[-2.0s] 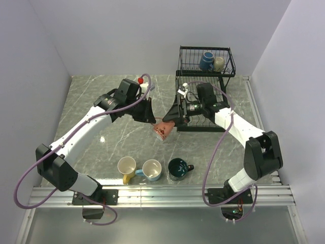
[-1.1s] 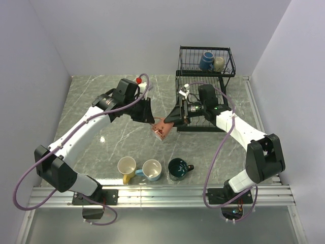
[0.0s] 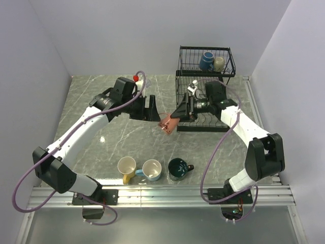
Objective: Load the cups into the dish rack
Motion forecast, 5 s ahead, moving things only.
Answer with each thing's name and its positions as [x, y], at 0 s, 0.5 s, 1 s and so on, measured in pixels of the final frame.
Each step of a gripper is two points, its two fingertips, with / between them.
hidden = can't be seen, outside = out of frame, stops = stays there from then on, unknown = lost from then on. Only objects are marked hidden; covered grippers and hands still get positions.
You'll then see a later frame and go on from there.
pink mug: [169, 124] [177, 84] [193, 56] [193, 55] [191, 60] stops
robot's left gripper: [146, 118]/[160, 119] [138, 114]/[153, 114] [138, 116]/[153, 115] [137, 121]/[153, 119] [137, 123]/[153, 122] [136, 122]/[151, 120] [135, 122]/[151, 121] [136, 123]/[151, 121] [144, 142]/[152, 143] [143, 155]/[151, 157] [147, 164]/[151, 165]
robot's right gripper: [171, 116]/[175, 120] [179, 76]/[187, 78] [193, 49]/[203, 53] [193, 46]/[203, 49] [189, 53]/[199, 55] [185, 56]/[195, 57] [184, 55]/[200, 57] [180, 47]/[199, 49] [198, 70]/[218, 75] [234, 107]/[249, 116] [228, 116]/[246, 124]

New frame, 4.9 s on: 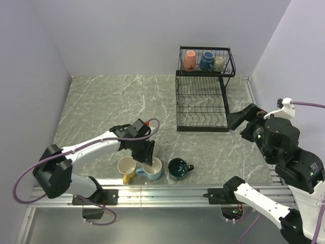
light blue mug: [151, 169] [157, 166] [158, 159] [160, 148] [157, 127] [152, 113] [154, 109] [163, 113] [171, 114] [174, 113] [179, 112]
robot's left gripper: [147, 163]/[152, 164] [151, 166]/[153, 166] [152, 159]/[154, 159] [154, 147]/[155, 147] [154, 130]/[154, 130] [154, 114]/[153, 113] [158, 113]/[157, 112] [167, 118]/[167, 117] [173, 117]/[173, 116] stops
robot's right gripper: [229, 114]/[246, 123] [225, 123]/[243, 129] [223, 121]/[242, 127] [212, 117]/[230, 122] [189, 113]/[203, 119] [187, 110]/[192, 119] [184, 106]/[186, 114] [180, 100]/[180, 107] [174, 106]/[174, 112] stops

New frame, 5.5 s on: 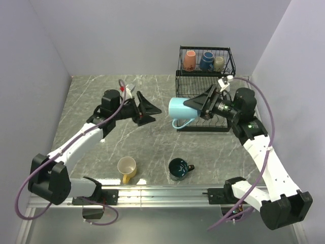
light blue mug: [183, 110] [189, 110] [191, 110] [190, 112] stops
robot's left gripper: [155, 119]/[161, 111] [122, 127]/[136, 120] [99, 123]/[116, 115] [78, 117]/[94, 108] [68, 114]/[82, 107] [60, 106]/[72, 96] [64, 105]/[75, 95] [68, 100]/[78, 89] [79, 98]/[89, 87] [112, 99]/[126, 91] [116, 140]/[130, 133]
robot's right gripper: [184, 102]/[189, 109] [196, 95]/[208, 103] [185, 105]/[199, 108] [184, 108]/[198, 110] [183, 109]/[198, 111] [188, 111]/[204, 113] [191, 114]/[207, 116] [193, 116]/[209, 117] [193, 110]/[210, 112] [201, 106]/[219, 111] [206, 124]/[223, 130]

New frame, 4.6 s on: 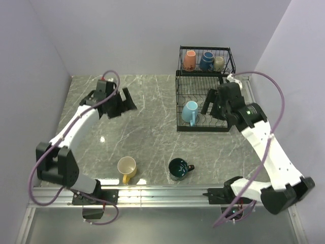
yellow mug: [127, 168] [127, 168] [127, 168] [127, 168] [129, 166] [132, 159] [139, 143] [148, 122] [151, 109] [151, 108] [154, 109]
robot's left gripper: [120, 114]/[135, 108] [117, 148]/[128, 142] [116, 161]/[125, 155] [117, 167]/[124, 163] [121, 169]/[124, 168] [123, 168]/[125, 167] [131, 148]/[132, 148] [143, 120]/[144, 119] [149, 111]/[149, 111] [150, 110]/[150, 109] [153, 112]/[153, 111]
robot's right gripper: [204, 110]/[221, 115] [205, 127]/[222, 132] [203, 131]/[219, 136] [203, 131]/[219, 136] [204, 131]/[220, 136] [204, 131]/[220, 136] [203, 127]/[219, 132] [179, 115]/[184, 119] [169, 108]/[168, 114] [159, 106]/[157, 112] [154, 102]/[153, 110]

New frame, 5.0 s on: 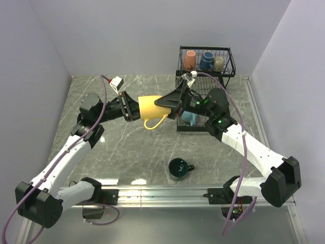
light blue mug: [190, 113] [190, 113] [190, 113] [190, 113] [190, 113] [190, 113] [190, 113] [189, 110] [188, 107] [186, 107] [184, 106]
yellow mug: [154, 109] [155, 109] [155, 113] [160, 115] [183, 103] [203, 95] [216, 96] [208, 98] [204, 104] [202, 107] [200, 108]
robot's left gripper: [153, 112]/[153, 111] [153, 112]/[153, 111] [150, 118]/[152, 115] [145, 124]/[149, 120] [139, 126]/[146, 121] [134, 131]/[143, 127] [131, 135]/[140, 131] [126, 139]/[135, 133] [121, 145]/[129, 138] stops
robot's right gripper: [154, 102]/[153, 110] [154, 102]/[154, 110] [154, 107]/[155, 114] [156, 110]/[158, 117] [182, 96]/[184, 102] [203, 86]/[211, 96] [216, 88]/[229, 96] [205, 91]/[218, 96] [201, 95]/[213, 101] [199, 101]/[212, 107] [195, 103]/[208, 108]

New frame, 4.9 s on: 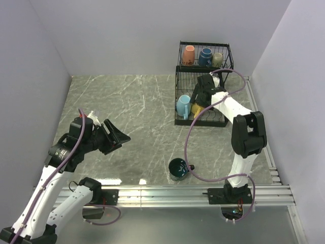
yellow mug: [199, 108] [202, 110] [209, 110] [208, 110] [208, 110] [208, 111] [208, 111] [205, 109] [202, 108] [200, 103] [198, 103]
robot's left gripper: [121, 144]/[129, 138] [120, 147]/[128, 141] [122, 145]/[131, 140] [139, 142]/[148, 138] [137, 145]/[145, 142] [133, 151]/[141, 147] [132, 151]/[140, 147] [131, 151]/[140, 147] [130, 153]/[138, 149] [127, 156]/[135, 152] [125, 159]/[133, 155]
robot's right gripper: [195, 103]/[207, 107] [197, 100]/[212, 106] [202, 91]/[218, 97] [217, 96]/[232, 105] [209, 105]/[222, 113] [209, 103]/[220, 112] [207, 102]/[217, 111] [206, 101]/[216, 109] [203, 98]/[212, 104] [196, 92]/[208, 95] [195, 95]/[206, 98]

